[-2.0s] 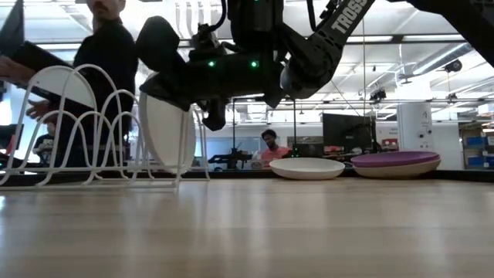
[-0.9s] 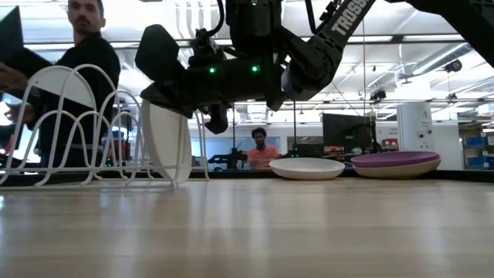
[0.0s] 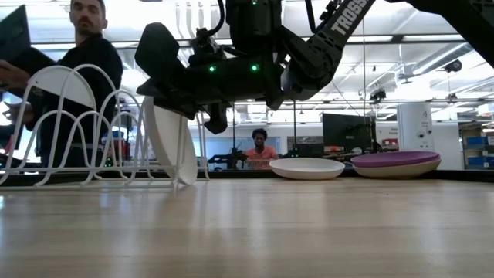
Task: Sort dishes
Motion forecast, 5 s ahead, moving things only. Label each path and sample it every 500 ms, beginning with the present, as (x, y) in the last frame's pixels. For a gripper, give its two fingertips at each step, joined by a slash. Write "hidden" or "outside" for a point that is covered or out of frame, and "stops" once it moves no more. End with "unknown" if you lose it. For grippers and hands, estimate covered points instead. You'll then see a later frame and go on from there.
white plate: (170, 136) (163, 119) (195, 76) (228, 33) (250, 23) (266, 36) (249, 54) (240, 31) (249, 47) (249, 48) (241, 46)
right gripper: (137, 91)/(151, 96) (140, 82)/(146, 84) outside outside outside (265, 2)/(267, 4) (255, 20)/(258, 22) outside (286, 12)/(282, 15) (287, 12)/(282, 15) (278, 15)/(275, 19)

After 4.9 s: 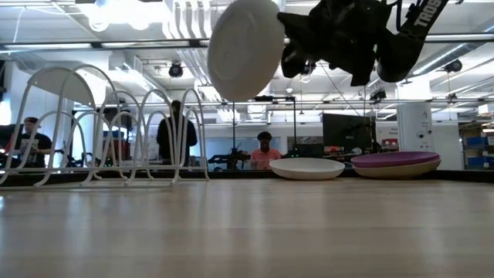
white plate: (245, 49) (222, 31) (217, 25) (197, 25) (182, 31) (180, 34) (181, 36) (185, 35) (189, 37) (186, 41) (181, 46)
right gripper: (278, 15)/(275, 19) outside outside outside outside (174, 0)/(178, 2) (174, 0)/(178, 2) (176, 0)/(180, 2) (177, 1)/(181, 3) (175, 3)/(179, 6) (171, 8)/(175, 11)
left gripper: outside outside outside outside (108, 19)/(110, 15) (107, 24)/(109, 21) (106, 28)/(108, 25) (108, 20)/(110, 17) (114, 7)/(116, 4) stops

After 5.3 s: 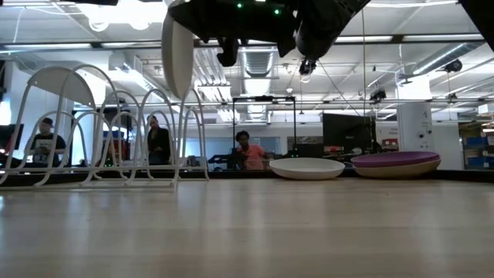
white plate: (178, 49) (170, 83) (168, 115) (168, 116) (169, 116) (170, 109) (173, 88) (178, 59) (171, 83) (170, 103) (172, 122)
right gripper: (168, 11)/(173, 14) (157, 47)/(162, 50) (153, 80)/(157, 82) (153, 80)/(158, 83) (154, 80)/(159, 83) (155, 74)/(160, 76) (159, 53)/(163, 55) (164, 24)/(168, 27) (157, 46)/(161, 50) (152, 66)/(157, 69) (147, 83)/(154, 86)

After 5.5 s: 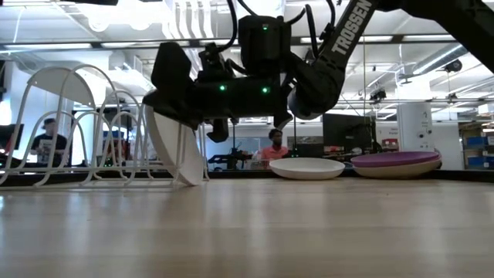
white plate: (174, 140) (173, 140) (174, 140) (173, 140) (171, 138) (163, 124) (162, 93) (184, 52) (209, 25) (212, 23) (204, 26)
white wire dish rack: (103, 131) (103, 131) (103, 131) (103, 131) (100, 131) (92, 131) stops
right gripper: (143, 100)/(151, 103) (137, 96)/(156, 103) (136, 93)/(159, 103) (135, 101)/(152, 107) (136, 108)/(145, 110) (138, 99)/(143, 100) (143, 60)/(148, 63) (159, 32)/(164, 35) outside outside outside

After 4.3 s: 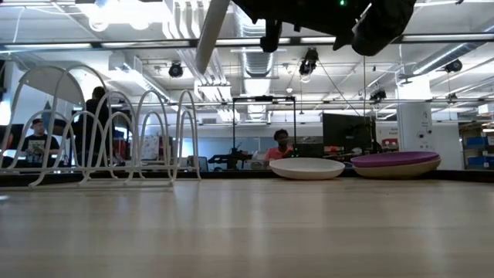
white plate: (215, 22) (207, 25) (200, 28) (193, 30) (217, 46) (241, 63) (253, 74) (249, 84) (248, 94) (248, 99) (248, 99)
right gripper: outside outside outside (207, 0)/(210, 2) (228, 18)/(230, 20) (248, 36)/(251, 38) (259, 48)/(261, 51) (254, 59)/(256, 61) (250, 69)/(253, 71) (250, 75)/(252, 77) (250, 76)/(252, 78)
left gripper: outside outside outside outside outside outside (142, 8)/(144, 5) (142, 16)/(144, 13) (142, 22)/(144, 19) (141, 34)/(143, 30) (141, 53)/(144, 50)

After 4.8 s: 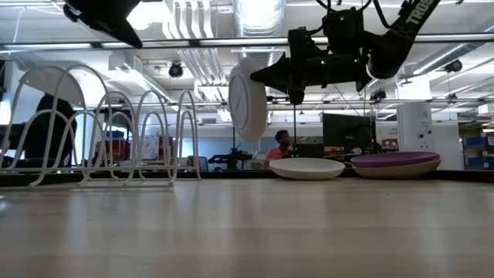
white plate: (248, 100) (248, 98) (247, 98) (248, 105) (249, 105) (254, 107) (267, 121) (272, 123) (272, 120) (270, 117) (260, 94)
right gripper: (250, 76)/(252, 78) (250, 76)/(252, 78) (250, 76)/(252, 78) (252, 84)/(255, 86) (255, 83)/(258, 85) (259, 86)/(262, 88) (273, 100)/(275, 102) (283, 99)/(285, 102) (286, 95)/(288, 98) (283, 91)/(285, 94) (273, 65)/(275, 68)
left gripper: (140, 48)/(142, 45) (144, 60)/(147, 57) (109, 93)/(113, 90) (111, 60)/(115, 56) (110, 49)/(114, 44) (104, 53)/(108, 49) (112, 35)/(115, 32) (121, 27)/(125, 23) (128, 30)/(130, 26) (130, 31)/(133, 27) (132, 31)/(135, 28)

